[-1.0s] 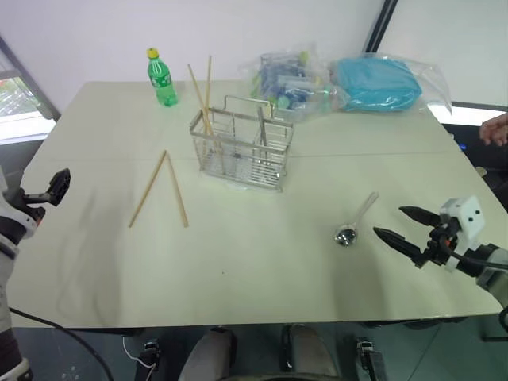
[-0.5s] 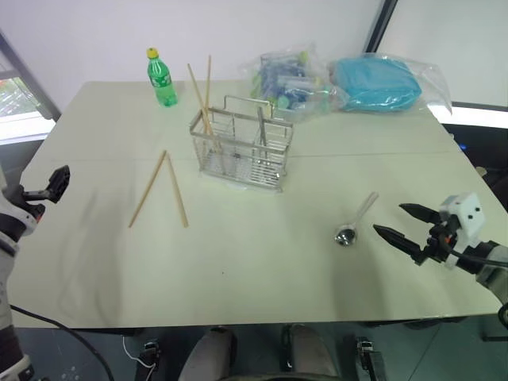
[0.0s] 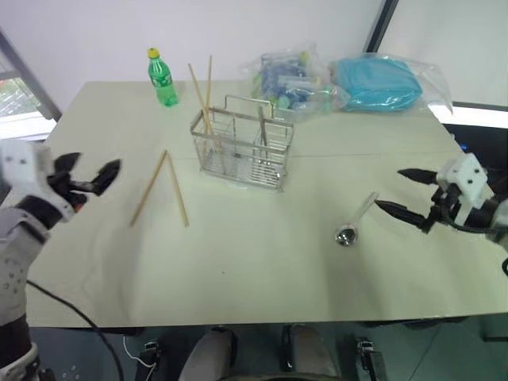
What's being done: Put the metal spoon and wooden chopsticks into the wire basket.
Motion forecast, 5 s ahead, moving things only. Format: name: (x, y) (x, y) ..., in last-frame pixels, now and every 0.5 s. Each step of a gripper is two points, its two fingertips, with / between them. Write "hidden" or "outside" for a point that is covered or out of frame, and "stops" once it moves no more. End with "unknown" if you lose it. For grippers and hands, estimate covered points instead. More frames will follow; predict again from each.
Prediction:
metal spoon: (356, 220) (349, 216) (349, 216) (346, 220) (295, 131) (278, 91) (261, 122) (249, 141) stops
wooden chopstick: (148, 189) (139, 191) (139, 191) (139, 191) (142, 191) (140, 191) (139, 191) (139, 191) (140, 191) (141, 186) (132, 142)
left gripper: (82, 153)/(121, 160) (211, 191)/(229, 223) (225, 194)/(240, 226) (225, 187)/(241, 218) (209, 162)/(228, 190) (201, 149)/(222, 177) (162, 125)/(190, 143) (120, 113)/(152, 118) (143, 177)/(159, 180) (143, 176)/(154, 178) (126, 128)/(132, 130)
right gripper: (397, 171)/(374, 201) (350, 186)/(367, 220) (333, 204)/(358, 230) (339, 224)/(343, 228) (290, 125)/(289, 129) (276, 80)/(273, 84) (281, 68)/(275, 77) (294, 64)/(285, 81) (275, 158)/(271, 179) (285, 176)/(281, 196) (288, 171)/(283, 191)

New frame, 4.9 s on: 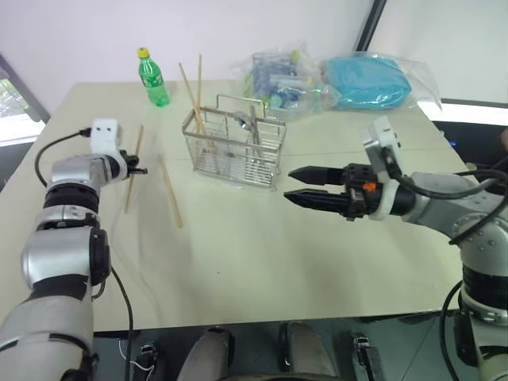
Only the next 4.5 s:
metal spoon: (249, 141) (259, 140) (257, 140) (255, 140) (257, 140) (258, 140) (259, 139) (260, 139) (255, 140) (255, 140)
wooden chopstick: (134, 169) (123, 33) (196, 57) (209, 113) (211, 113) (213, 113) (214, 113) (214, 113) (210, 113) (210, 113)
wooden chopstick: (170, 192) (178, 190) (177, 190) (175, 190) (176, 190) (177, 190) (155, 110) (133, 30) (194, 48) (209, 102)
left gripper: (133, 160)/(139, 162) (98, 0)/(105, 2) (190, 41)/(196, 39) (192, 58)/(223, 52) (175, 120)/(202, 119) (164, 169)/(187, 171) outside outside (201, 27)/(207, 26) (193, 47)/(224, 47)
right gripper: (287, 174)/(283, 194) (289, 159)/(283, 176) (299, 154)/(291, 167) (306, 146)/(296, 158) (298, 149)/(289, 162) (292, 152)/(283, 165) (294, 152)/(285, 164) (295, 151)/(287, 164) (301, 149)/(290, 161) (303, 147)/(293, 160)

